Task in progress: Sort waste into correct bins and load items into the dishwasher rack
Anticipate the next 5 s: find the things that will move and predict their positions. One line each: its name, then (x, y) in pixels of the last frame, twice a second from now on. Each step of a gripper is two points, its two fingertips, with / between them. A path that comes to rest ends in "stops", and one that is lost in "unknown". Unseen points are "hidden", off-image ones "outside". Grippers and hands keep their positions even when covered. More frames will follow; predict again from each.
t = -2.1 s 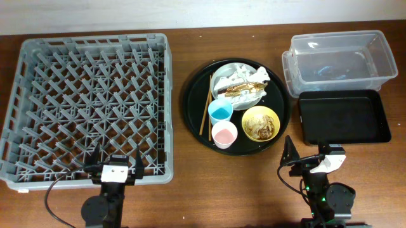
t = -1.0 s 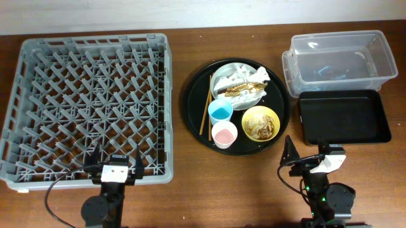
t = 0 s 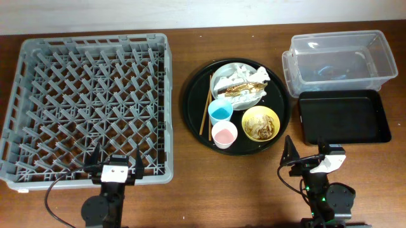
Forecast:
crumpled white napkin: (242, 85) (242, 85) (242, 85) (242, 85) (242, 85) (242, 85) (242, 85) (241, 85) (240, 86) (237, 86) (258, 72)
gold foil wrapper: (242, 89) (242, 89) (242, 89) (242, 89) (242, 89) (242, 89) (242, 89) (242, 89) (240, 90) (240, 92) (263, 80)
robot's left gripper: (94, 146)/(131, 149) (94, 146)/(131, 149) (94, 146)/(131, 149) (96, 143)/(133, 148) (93, 138)/(132, 144) (84, 110)/(125, 115) (91, 79)/(127, 80) (97, 74)/(131, 74) stops
robot's right gripper: (289, 136)/(319, 136) (289, 136)/(319, 136) (289, 136)/(319, 136) (287, 136)/(317, 136) (292, 133)/(328, 128) (297, 111)/(335, 105) (273, 76)/(306, 70) (240, 75)/(264, 73) (235, 72)/(258, 85) (236, 83)/(248, 90) (239, 77)/(239, 77)

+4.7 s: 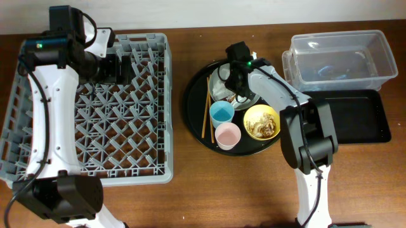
crumpled white napkin: (233, 85) (279, 59) (332, 55) (332, 61) (331, 65) stops
gold foil wrapper: (240, 94) (284, 67) (333, 54) (329, 63) (325, 68) stops
yellow bowl: (263, 122) (263, 122) (263, 122) (263, 122) (263, 122) (266, 121) (283, 112) (314, 96) (324, 103) (344, 103) (348, 99)
robot's right gripper: (240, 87)/(240, 88) (274, 40)/(274, 40) (347, 37)/(352, 43) (306, 44)/(327, 54) (238, 107)/(255, 109) (247, 120)/(253, 120) (257, 117)/(257, 117) (303, 90)/(304, 90) (323, 98)/(323, 98) (348, 102)/(348, 102) (352, 98)/(352, 98)

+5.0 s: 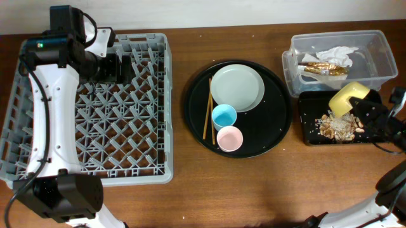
yellow bowl: (348, 99) (346, 95) (300, 82) (276, 109) (265, 120) stops
blue cup: (224, 117) (224, 117) (224, 117) (224, 117) (224, 117) (224, 117) (224, 117) (224, 117) (225, 89) (207, 59) (195, 51)
robot's left gripper: (99, 75)/(132, 75) (99, 75)/(132, 75) (99, 75)/(132, 75) (99, 75)/(132, 75) (99, 75)/(132, 75) (103, 74)/(135, 74) (169, 88)/(190, 92) (164, 84)/(186, 86) (165, 84)/(186, 85) (175, 61)/(177, 55) (197, 66)/(194, 60)
robot's right gripper: (351, 99)/(351, 99) (348, 96)/(348, 96) (295, 85)/(295, 85) (254, 116)/(254, 116) (243, 128)/(252, 126) (261, 91)/(287, 93) (261, 88)/(282, 89) (231, 110)/(239, 109) (237, 104)/(237, 104) (217, 54)/(217, 54) (205, 48)/(205, 48)

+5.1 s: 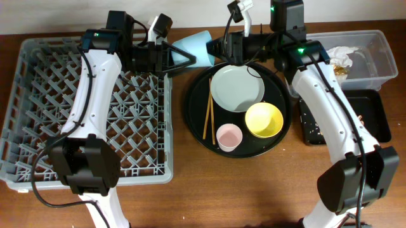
blue cup: (193, 51) (187, 56) (184, 55) (163, 52) (141, 61) (150, 66) (154, 68) stops
pink cup: (229, 137) (229, 137) (229, 137) (229, 137) (229, 137) (229, 137) (229, 137) (231, 136) (219, 85) (205, 51) (201, 45)
robot's left gripper: (197, 65)/(194, 61) (195, 63)/(192, 57) (195, 61)/(193, 58) (147, 45)/(163, 46) (132, 58)/(149, 61) (141, 63)/(159, 67) (130, 50)/(161, 55) (130, 48)/(160, 49) (147, 47)/(172, 42) (197, 45)/(204, 37) (206, 44)/(207, 39)
robot's right gripper: (205, 48)/(205, 48) (197, 53)/(197, 53) (194, 54)/(207, 50) (260, 60)/(282, 69) (252, 70)/(279, 76) (253, 71)/(280, 77) (253, 81)/(280, 87) (240, 135)/(249, 134) (234, 84)/(235, 84) (218, 42)/(218, 42) (214, 43)/(214, 43)

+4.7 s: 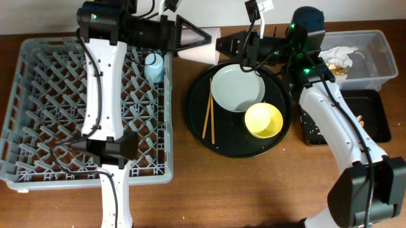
yellow bowl: (264, 120) (264, 120) (264, 120) (264, 120) (264, 120) (264, 120) (264, 120) (264, 120) (264, 120) (263, 122) (251, 110)
pink cup: (200, 46) (201, 45) (203, 45) (187, 58) (159, 81) (152, 98) stops
robot's left gripper: (206, 45)/(209, 39) (206, 44)/(207, 39) (213, 47)/(214, 43) (154, 48)/(170, 49) (138, 87)/(155, 89) (137, 79)/(166, 84) (157, 61)/(185, 65) (185, 67)/(212, 75) (232, 103)/(255, 113) (242, 121)/(254, 125) (237, 113)/(237, 113)
robot's right gripper: (214, 43)/(214, 43) (214, 40)/(214, 40) (213, 38)/(217, 33) (247, 63)/(263, 73) (256, 78)/(280, 87) (256, 80)/(280, 89) (273, 105)/(294, 110) (271, 115)/(290, 119) (295, 108)/(313, 117) (300, 110)/(319, 120) (300, 110)/(319, 120)

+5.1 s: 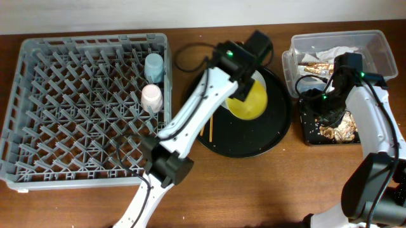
yellow bowl: (247, 99) (178, 101) (122, 106) (131, 113) (131, 115) (129, 111) (129, 110) (129, 110) (129, 110) (130, 106) hidden
robot's left gripper: (231, 96)/(231, 96) (91, 69)/(91, 69) (109, 103)/(109, 103) (118, 110)/(118, 110) (111, 112)/(111, 112) (131, 112)/(131, 112) (147, 112)/(159, 115) (125, 97)/(142, 97) (107, 105)/(120, 102) (107, 108)/(113, 107) (99, 86)/(99, 86)

